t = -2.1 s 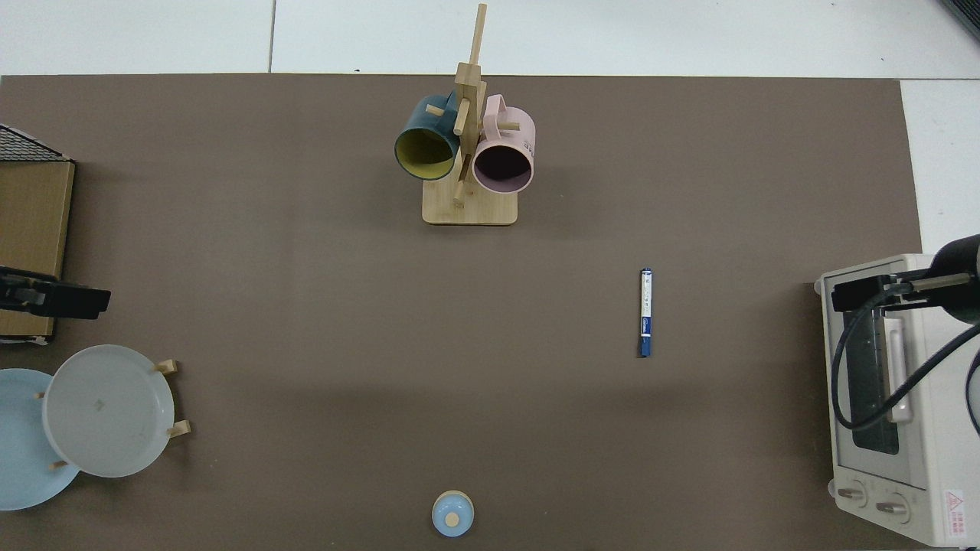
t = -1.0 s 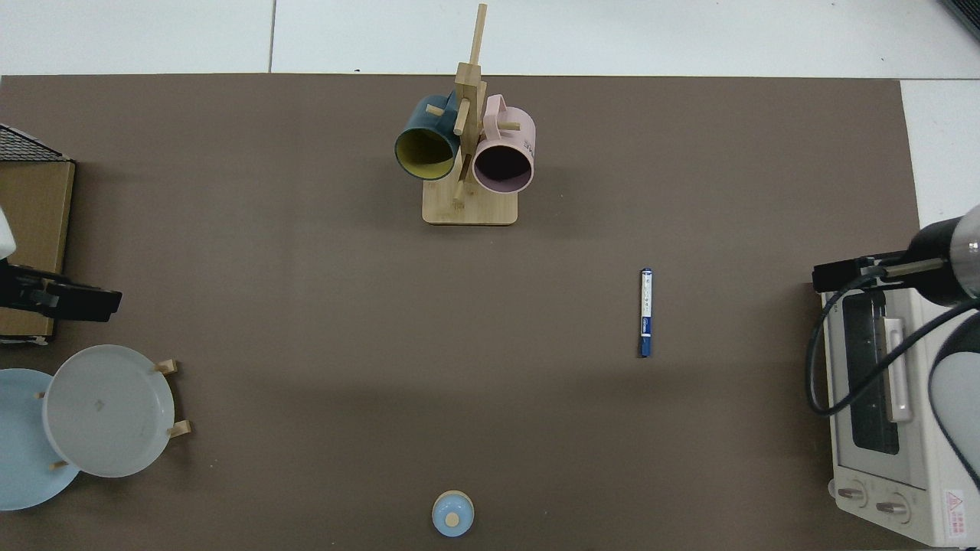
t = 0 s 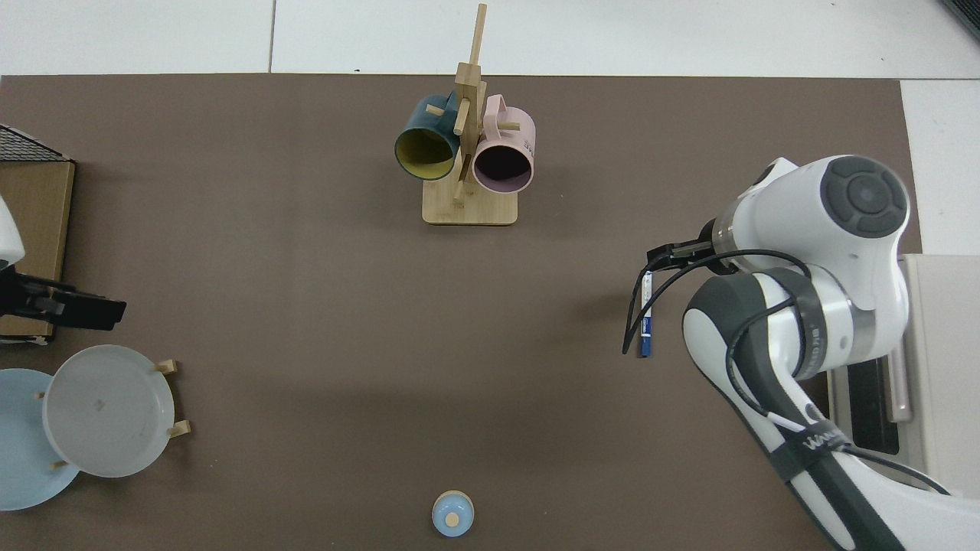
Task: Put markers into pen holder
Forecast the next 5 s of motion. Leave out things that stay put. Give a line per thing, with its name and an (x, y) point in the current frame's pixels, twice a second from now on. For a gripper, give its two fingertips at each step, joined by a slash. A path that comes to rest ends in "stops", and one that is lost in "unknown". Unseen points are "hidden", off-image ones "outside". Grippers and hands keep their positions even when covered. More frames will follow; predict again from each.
blue and white marker: (646, 312) (646, 312) hidden hidden hidden (594, 297) (510, 306) (407, 324) (344, 323) (309, 324) (298, 324)
robot's left gripper: (117, 311)/(35, 289) (145, 323)/(66, 299) (175, 320)/(92, 308) (169, 318)/(84, 311) (172, 336)/(100, 301) (191, 351)/(131, 302) (197, 352)/(137, 302) (220, 355)/(164, 303) (217, 362)/(177, 297) (247, 362)/(235, 280) (256, 378)/(255, 295)
robot's right gripper: (720, 257)/(661, 264) (689, 281)/(635, 287) (674, 286)/(623, 286) (661, 287)/(636, 286) (651, 282)/(642, 282) (623, 269)/(614, 264) (539, 283)/(531, 276) (435, 306)/(428, 296) (389, 307)/(384, 295) (353, 312)/(350, 300) (341, 318)/(337, 305)

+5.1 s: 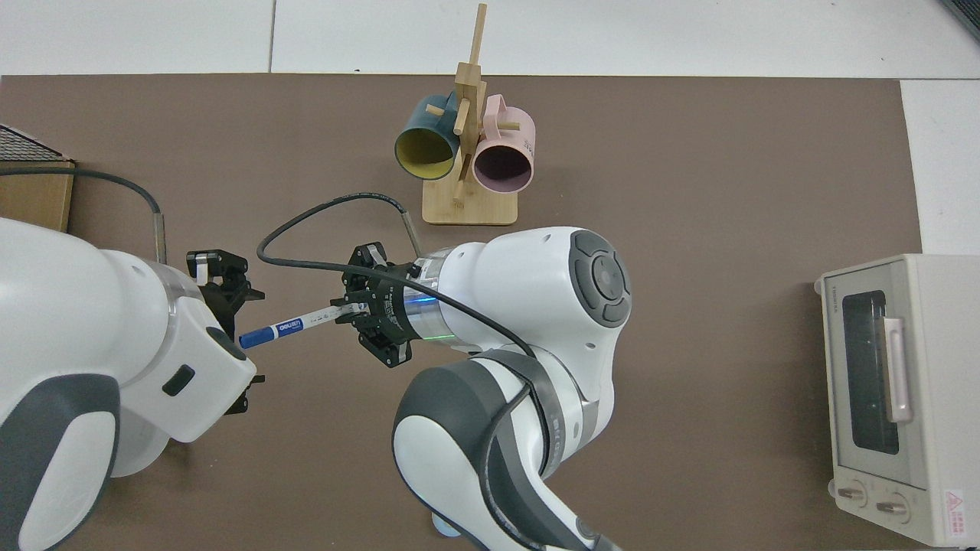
blue and white marker: (297, 324) (295, 323) (292, 323) (228, 315) (83, 298) hidden hidden hidden hidden hidden hidden
robot's left gripper: (256, 378)/(255, 298) (258, 345)/(258, 325) (255, 340)/(255, 321) (189, 331)/(188, 313) (21, 321)/(18, 303) outside outside outside outside outside outside
robot's right gripper: (341, 318)/(337, 305) (341, 317)/(337, 304) (340, 327)/(332, 297) (351, 346)/(332, 274) (481, 286)/(441, 232) (679, 231)/(612, 210) (870, 246)/(788, 246) (911, 258)/(830, 265) (920, 261)/(838, 267) stops

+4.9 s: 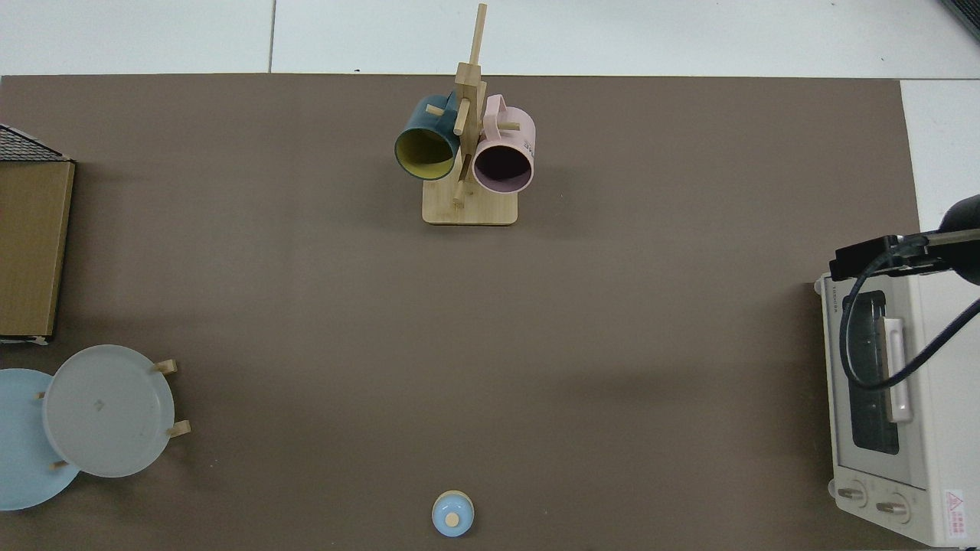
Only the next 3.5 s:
robot's left gripper: outside outside outside outside (123, 300)/(83, 237) (221, 289)/(150, 269) (199, 283)/(123, 271) (180, 290)/(100, 283)

